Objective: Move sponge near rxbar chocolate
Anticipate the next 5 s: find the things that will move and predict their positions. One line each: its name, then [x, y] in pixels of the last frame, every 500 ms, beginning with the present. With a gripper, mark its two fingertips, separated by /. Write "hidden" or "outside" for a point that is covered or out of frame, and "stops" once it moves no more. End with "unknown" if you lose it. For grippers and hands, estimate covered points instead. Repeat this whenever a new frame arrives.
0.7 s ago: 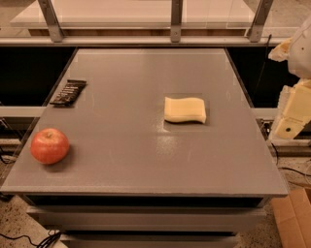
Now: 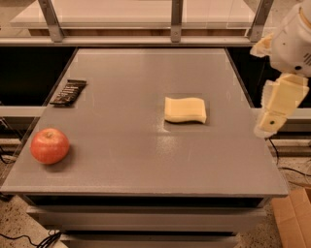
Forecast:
yellow sponge: [185, 110] [185, 110] [185, 110] [185, 110] [185, 110] [185, 110] [185, 109] [184, 109] [184, 108] [184, 107] [176, 101]
robot gripper: [262, 135]/[255, 54] [231, 132]/[219, 59] [201, 130]/[184, 63] [188, 132]/[174, 74] [184, 133]/[173, 85] [186, 131]/[177, 88] [185, 128]/[178, 91] [183, 123]/[179, 95] [182, 120]/[179, 97] [181, 119]/[179, 98] [174, 114]/[171, 93]

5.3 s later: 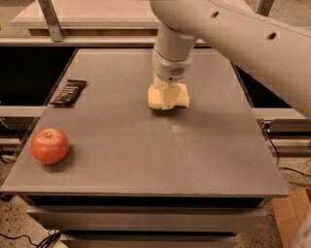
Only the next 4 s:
yellow sponge: [168, 96] [146, 86] [125, 83] [110, 85] [100, 86] [93, 87] [89, 88] [89, 88] [92, 93]
robot gripper: [167, 109]/[162, 88] [147, 99]/[140, 79] [127, 96]/[119, 77] [113, 98]/[103, 79] [103, 99]/[93, 80] [96, 99]/[86, 81] [92, 100]/[83, 82] [92, 100]/[82, 81] [97, 105]/[74, 78]

